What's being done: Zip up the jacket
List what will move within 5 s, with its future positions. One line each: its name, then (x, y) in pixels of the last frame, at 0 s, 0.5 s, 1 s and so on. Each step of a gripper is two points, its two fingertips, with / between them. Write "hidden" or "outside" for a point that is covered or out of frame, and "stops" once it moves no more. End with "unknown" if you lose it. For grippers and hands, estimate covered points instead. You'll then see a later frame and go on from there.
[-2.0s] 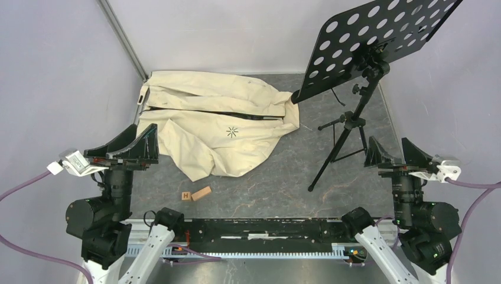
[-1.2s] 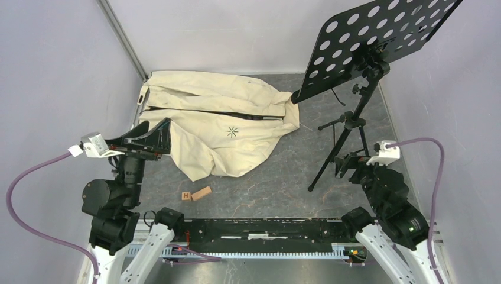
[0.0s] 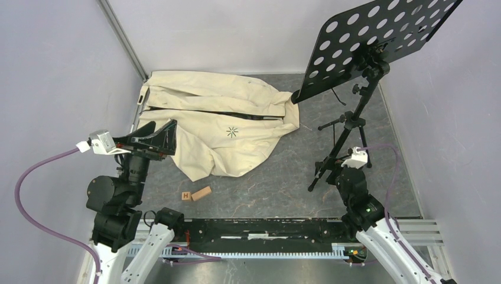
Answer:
black music stand: (370, 75) (371, 75) (372, 74) (375, 74) (375, 74) (376, 73) (380, 71) (380, 69) (379, 67) (380, 63) (377, 58)
robot's right gripper: (317, 163)/(337, 167) (316, 160)/(336, 165) (316, 159)/(337, 163) (316, 159)/(337, 163) (316, 157)/(337, 161) (319, 154)/(340, 158) (321, 152)/(342, 157) (320, 151)/(341, 156) (320, 149)/(340, 155) (319, 146)/(339, 152) (318, 140)/(338, 146)

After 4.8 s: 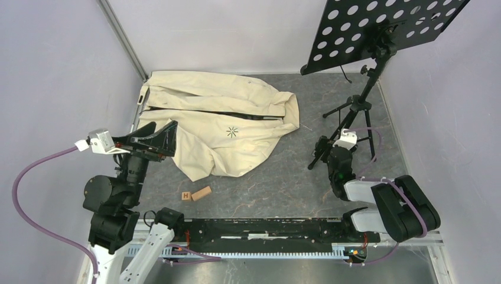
black music stand: (377, 60) (376, 55) (375, 50) (373, 47) (370, 50) stops
robot's left gripper: (156, 120)/(175, 119) (155, 121)/(174, 120) (156, 122)/(175, 121) (156, 123)/(175, 122) (164, 123)/(183, 122) (167, 124)/(187, 122) (177, 137)/(197, 133) (183, 142)/(203, 135) (160, 127)/(175, 113) (165, 129)/(177, 116) (162, 130)/(175, 116)
robot's right gripper: (318, 143)/(339, 148) (317, 137)/(337, 142) (318, 130)/(338, 136) (318, 125)/(338, 131) (320, 131)/(342, 136) (320, 147)/(343, 150) (292, 161)/(310, 153) (243, 144)/(260, 135) (200, 137)/(213, 128) (210, 165)/(215, 161) (206, 148)/(222, 133)

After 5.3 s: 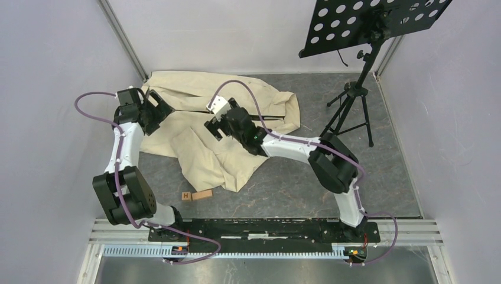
cream jacket with black lining: (217, 126) (217, 126) (221, 127) (234, 130) stops
robot's left gripper: (160, 124)/(173, 110) (164, 121)/(177, 107) (166, 132)/(177, 119) (166, 134)/(175, 124) (167, 129)/(174, 119) (172, 129)/(179, 117) (173, 130)/(176, 125) (171, 130)/(174, 125) (163, 140)/(167, 128) (164, 123)/(170, 111) (171, 115)/(178, 107)
robot's right gripper: (213, 125)/(229, 110) (219, 124)/(231, 109) (238, 124)/(238, 124) (257, 138)/(257, 138) (242, 154)/(249, 145) (209, 128)/(222, 115) (198, 124)/(206, 115) (200, 127)/(201, 124) (197, 143)/(197, 143) (204, 131)/(211, 121) (210, 126)/(218, 117)

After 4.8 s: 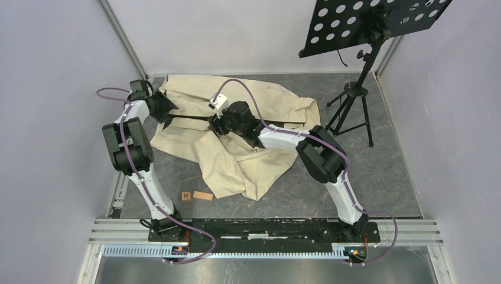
robot's left gripper: (170, 117)/(177, 108) (175, 118)/(180, 114) (177, 120)/(177, 120) (177, 129)/(177, 129) (183, 132)/(183, 132) (182, 125)/(182, 125) (184, 125)/(184, 125) (174, 129)/(183, 123) (182, 131)/(187, 125) (183, 131)/(186, 127) (185, 132)/(187, 130)
robot's right gripper: (209, 127)/(217, 118) (212, 128)/(220, 119) (211, 130)/(219, 121) (206, 137)/(214, 126) (191, 123)/(196, 110) (190, 129)/(193, 123) (193, 131)/(193, 131) stops

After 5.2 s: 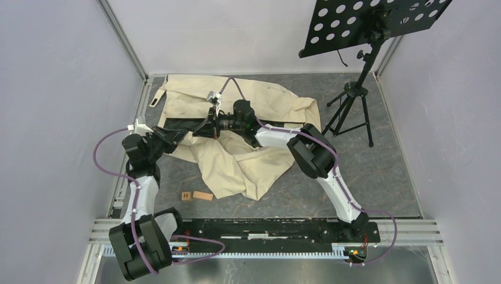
robot's left gripper: (186, 131)/(186, 131) (181, 144)/(181, 144) (180, 154)/(180, 154) (180, 153)/(180, 153) (180, 152)/(180, 152) stops
robot's right gripper: (193, 133)/(193, 133) (190, 128)/(195, 119) (198, 114)/(207, 99) (213, 119)/(219, 105) (216, 109)/(216, 109) (226, 104)/(226, 104) (248, 127)/(249, 127) (242, 120)/(252, 108) (206, 109)/(213, 92) (205, 126)/(211, 108) (209, 115)/(211, 110)

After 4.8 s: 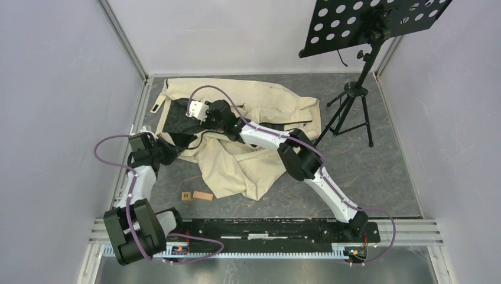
robot's right gripper: (208, 120)/(213, 109) (208, 112)/(208, 112) (218, 114)/(218, 114) (218, 136)/(219, 134) (219, 133)/(223, 119) (211, 135)/(211, 119) (207, 138)/(205, 121) (207, 144)/(204, 128) (204, 144)/(202, 133) (207, 137)/(207, 137) (207, 132)/(207, 132)

